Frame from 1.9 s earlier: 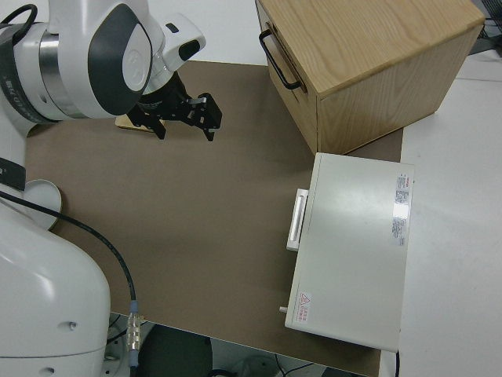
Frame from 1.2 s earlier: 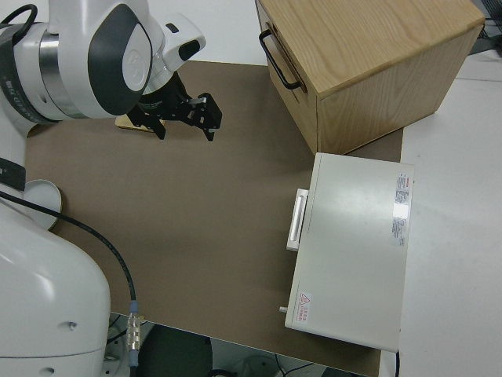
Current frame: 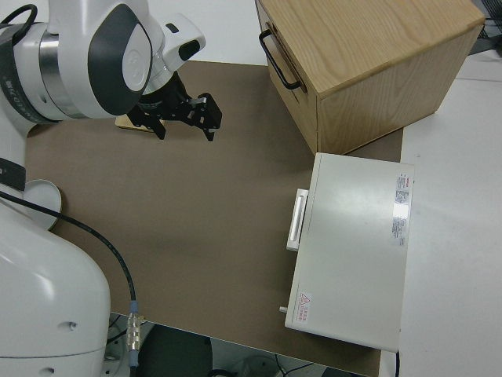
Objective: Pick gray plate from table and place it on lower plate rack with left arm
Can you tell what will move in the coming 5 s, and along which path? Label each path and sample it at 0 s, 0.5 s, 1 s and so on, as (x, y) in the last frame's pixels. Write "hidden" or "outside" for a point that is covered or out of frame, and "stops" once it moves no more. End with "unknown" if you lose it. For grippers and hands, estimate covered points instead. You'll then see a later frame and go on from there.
gray plate: (35, 207) (35, 207) (35, 207) (35, 207) (35, 207) (35, 207) (35, 207) (35, 206) (35, 206) (34, 204) (25, 197)

